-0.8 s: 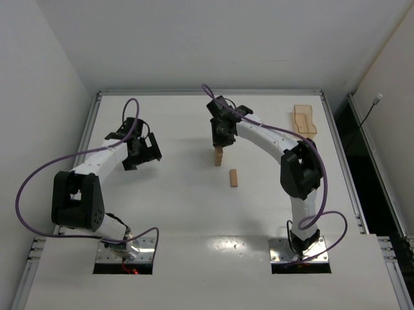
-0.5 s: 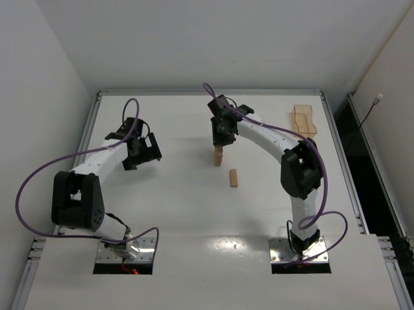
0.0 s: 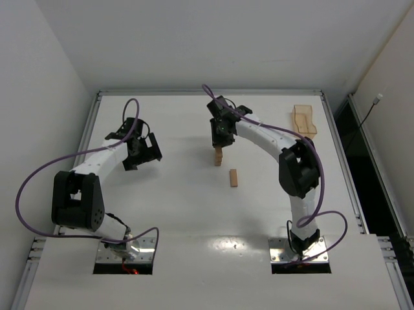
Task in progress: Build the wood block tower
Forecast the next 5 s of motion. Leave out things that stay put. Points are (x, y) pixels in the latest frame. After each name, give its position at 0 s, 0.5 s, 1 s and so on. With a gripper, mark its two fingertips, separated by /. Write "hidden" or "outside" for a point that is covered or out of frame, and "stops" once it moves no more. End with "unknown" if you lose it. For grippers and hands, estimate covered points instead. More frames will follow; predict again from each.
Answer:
robot's right gripper: (216, 146)/(219, 146) (217, 146)/(221, 146) (216, 147)/(220, 146) (214, 147)/(224, 146) (213, 147)/(228, 144) (233, 167)/(246, 162) (232, 178)/(244, 176) (228, 173)/(238, 172) (230, 176)/(239, 176) (232, 177)/(239, 177) (237, 177)/(240, 177)

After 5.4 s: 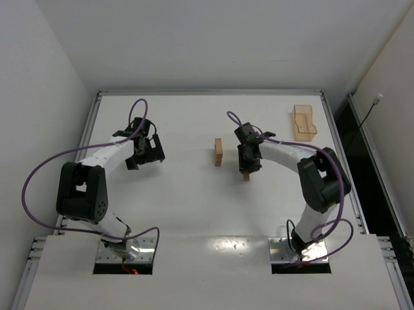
wooden block: (246, 172) (236, 140) (227, 140) (221, 143) stops
robot's left gripper: (141, 168)/(162, 161) (141, 160)/(162, 154) stops
robot's right gripper: (243, 172)/(247, 172) (234, 135)/(237, 134) (226, 138)/(230, 138) (220, 141)/(223, 141) (218, 143)/(222, 143) (217, 143)/(221, 142) (217, 142)/(221, 142) (217, 143)/(221, 143) (218, 143)/(221, 142) (214, 143)/(222, 143) (209, 143)/(227, 142)

